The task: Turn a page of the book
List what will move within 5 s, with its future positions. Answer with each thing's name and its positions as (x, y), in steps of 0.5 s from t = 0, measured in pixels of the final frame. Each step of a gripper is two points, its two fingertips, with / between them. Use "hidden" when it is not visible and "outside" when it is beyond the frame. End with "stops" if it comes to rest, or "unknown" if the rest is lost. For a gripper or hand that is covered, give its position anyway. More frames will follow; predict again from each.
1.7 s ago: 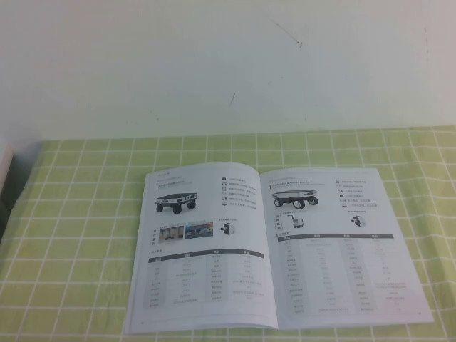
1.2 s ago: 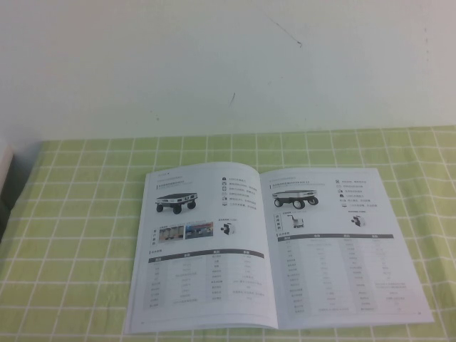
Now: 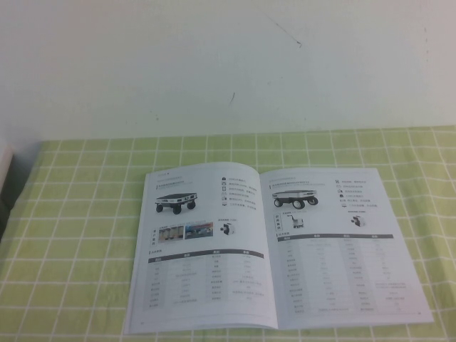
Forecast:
robot's left gripper: outside outside (21, 239)/(21, 239) (167, 216)/(167, 216) (245, 247)/(245, 247) (249, 280)/(249, 280) stops
robot's right gripper: outside outside outside outside (455, 232)/outside (440, 233)/outside (400, 260)/(431, 254) (388, 262)/(419, 259) (380, 264)/(409, 262) (377, 262)/(406, 261) (408, 263)/(426, 258)

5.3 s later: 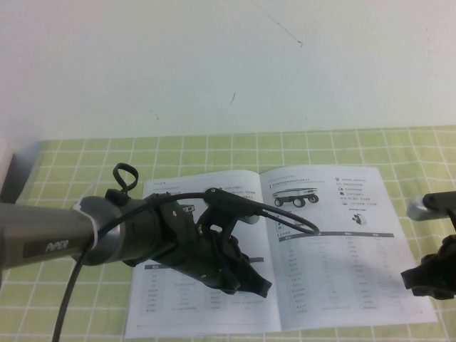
robot's right gripper: (413, 289)/(423, 287) (395, 286)/(423, 284) (393, 290)/(419, 289) (380, 279)/(404, 279) (354, 270)/(375, 272) (355, 258)/(371, 258) (402, 261)/(404, 260) (386, 276)/(410, 271) (393, 285)/(416, 279) (383, 281)/(406, 277) (375, 277)/(397, 275)

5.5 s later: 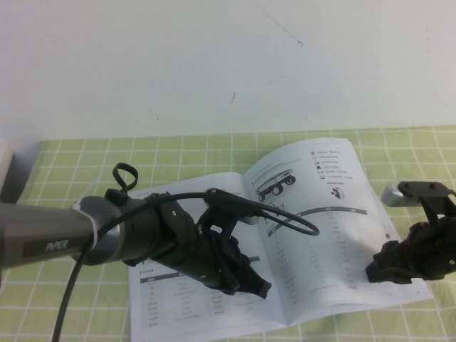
robot's right gripper: (367, 277)/(385, 275) (354, 269)/(369, 268) (362, 255)/(369, 253) (381, 249)/(403, 239) (374, 267)/(398, 259) (382, 268)/(405, 258) (381, 267)/(405, 258) (371, 270)/(394, 263) (344, 266)/(356, 264) (364, 226)/(366, 226) (374, 257)/(396, 247)

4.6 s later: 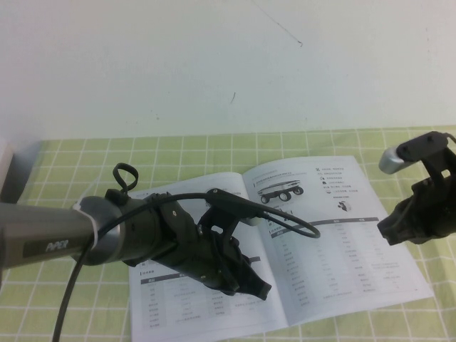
robot's right gripper: (380, 230)/(381, 230) (373, 259)/(397, 248) (375, 264)/(399, 253) (377, 261)/(403, 248) (372, 261)/(399, 251) (366, 261)/(390, 255) (351, 242)/(371, 235) (388, 263)/(408, 252) (383, 264)/(405, 256) (409, 278)/(417, 272) (384, 283)/(412, 279)

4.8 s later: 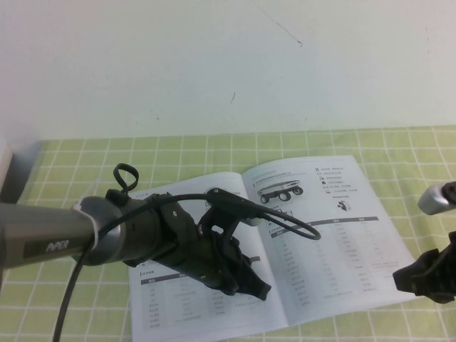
robot's right gripper: (397, 280)/(410, 276) (385, 295)/(414, 291) (394, 283)/(420, 277) (393, 291)/(419, 284) (388, 291)/(412, 286) (364, 283)/(384, 279) (381, 242)/(384, 241) (399, 273)/(421, 263) (393, 291)/(420, 281) stops

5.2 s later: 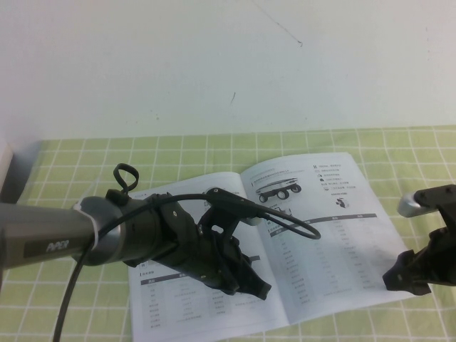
robot's right gripper: (385, 285)/(412, 278) (391, 287)/(412, 279) (390, 285)/(419, 270) (386, 292)/(417, 276) (385, 292)/(416, 277) (380, 292)/(411, 278) (367, 289)/(395, 276) (356, 279)/(383, 267) (358, 276)/(381, 266) (371, 238)/(375, 236) (446, 252)/(448, 251)

